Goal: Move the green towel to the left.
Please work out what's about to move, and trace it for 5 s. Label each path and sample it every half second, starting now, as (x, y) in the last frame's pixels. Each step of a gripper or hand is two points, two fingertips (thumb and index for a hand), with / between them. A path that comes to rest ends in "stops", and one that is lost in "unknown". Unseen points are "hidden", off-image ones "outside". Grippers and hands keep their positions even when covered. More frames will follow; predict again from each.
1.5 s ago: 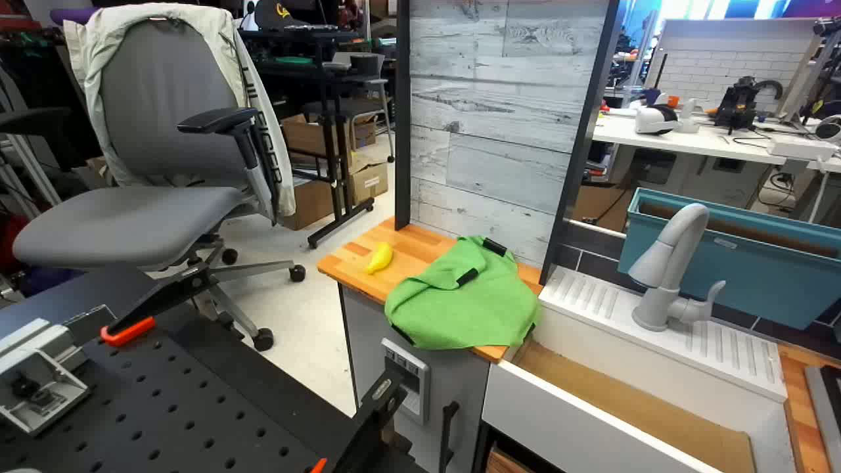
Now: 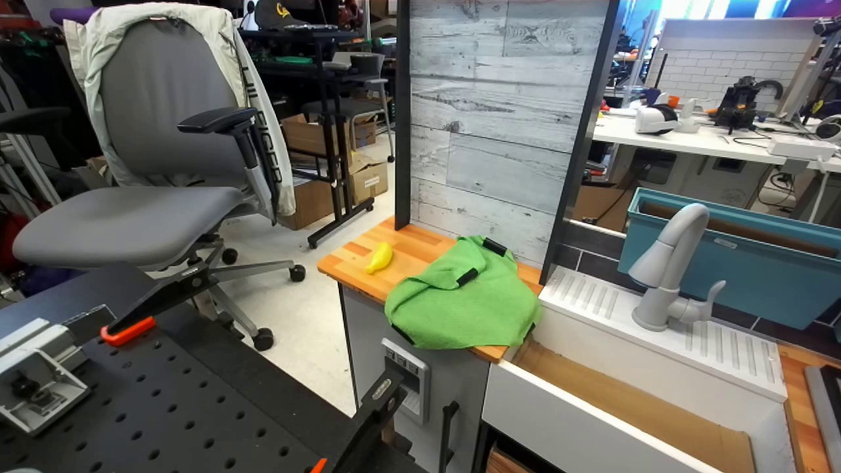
green towel: (463, 298) (463, 298) (463, 298) (463, 298) (463, 298) (463, 298) (464, 300) (469, 307) (476, 318) (482, 302) (491, 272)
robot gripper: outside outside (434, 147)/(514, 172) (437, 213)/(501, 245) (451, 251)/(509, 284) (466, 288)/(518, 322) (478, 316)/(520, 347) (491, 325)/(516, 344) (509, 330)/(518, 335) (506, 291)/(514, 295) (490, 226)/(499, 229)

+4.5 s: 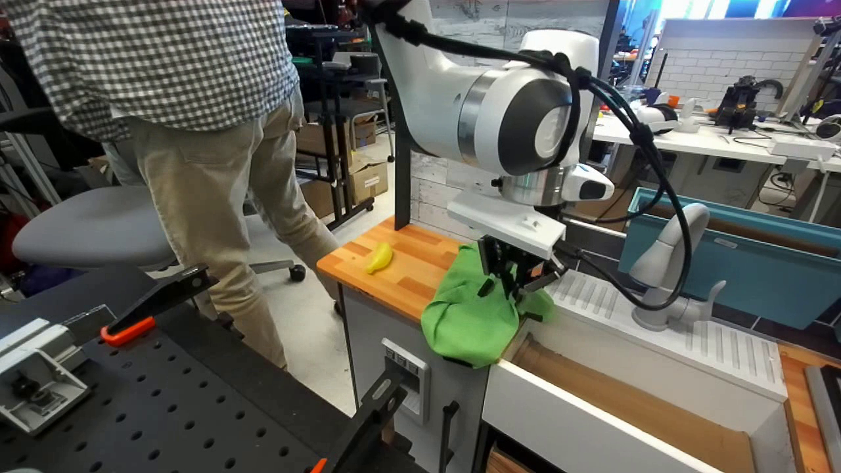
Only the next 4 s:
green towel: (481, 304) (491, 274) (476, 264) (459, 256) (446, 251) (445, 255) stops
gray office chair: (163, 173) (163, 173) (163, 173) (163, 173) (163, 170) (164, 159) stops
robot gripper: (507, 296)/(515, 300) (491, 230)/(500, 233) (475, 223)/(483, 225) (458, 219)/(465, 222) (444, 221)/(450, 224) (437, 236)/(444, 239) (431, 238)/(445, 243) (429, 217)/(457, 228) (427, 202)/(465, 218)
hand on the left: outside outside outside outside (121, 235)/(116, 255) (103, 230)/(89, 253) (92, 227)/(72, 251) outside outside
hand on the right: outside outside outside outside outside outside (111, 231)/(113, 243) (79, 243)/(83, 256) (55, 252)/(60, 265)

